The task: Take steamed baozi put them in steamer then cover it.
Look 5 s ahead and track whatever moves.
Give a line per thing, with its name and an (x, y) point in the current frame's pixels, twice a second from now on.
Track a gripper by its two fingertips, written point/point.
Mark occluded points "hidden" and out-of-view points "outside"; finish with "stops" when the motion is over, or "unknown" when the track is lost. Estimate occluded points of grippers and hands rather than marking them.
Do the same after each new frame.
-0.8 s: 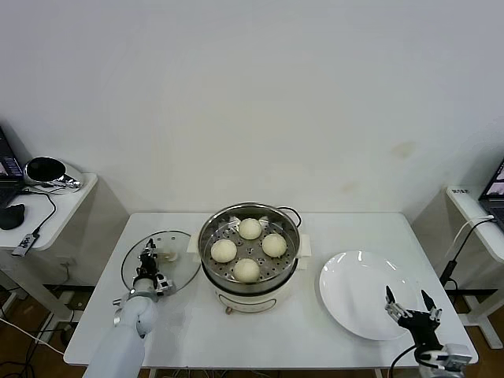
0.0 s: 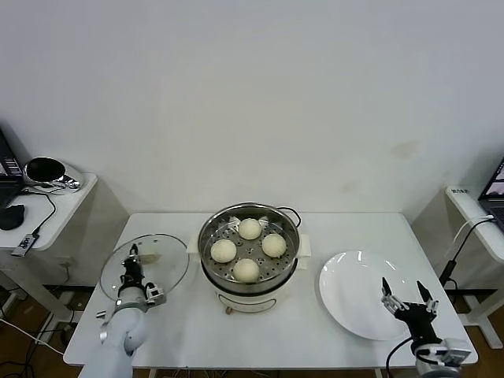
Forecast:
glass lid with cream handle: (145, 269) (134, 256) (160, 243) (213, 235) (249, 234) (252, 238) (250, 242) stops
robot's left gripper: (140, 243)/(141, 244) (120, 232)/(121, 234) (136, 212)/(137, 214) (194, 204)/(195, 206) (243, 201)/(244, 203) (246, 204)/(246, 206) (244, 208)/(245, 211) (243, 212)/(243, 214) (241, 213)/(241, 215) (239, 210)/(240, 216) (241, 207)/(244, 227)
robot's right gripper: (422, 285)/(389, 280) (416, 281)/(383, 276) (413, 283)/(381, 277) (409, 286)/(377, 281) (410, 289)/(378, 283) stops

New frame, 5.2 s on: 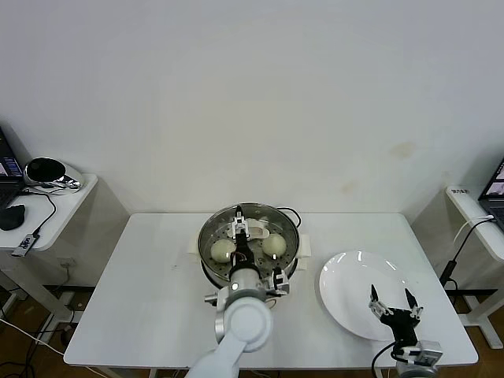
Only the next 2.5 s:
robot's left gripper: (241, 207)/(245, 231) (236, 209)/(242, 234) (173, 214)/(199, 234) (151, 269)/(185, 279) (141, 301)/(175, 308) (141, 304)/(175, 310)
robot's right gripper: (409, 292)/(377, 287) (409, 294)/(377, 289) (391, 296)/(360, 294) (371, 299)/(339, 301) (362, 307)/(331, 308) (367, 316)/(335, 318)

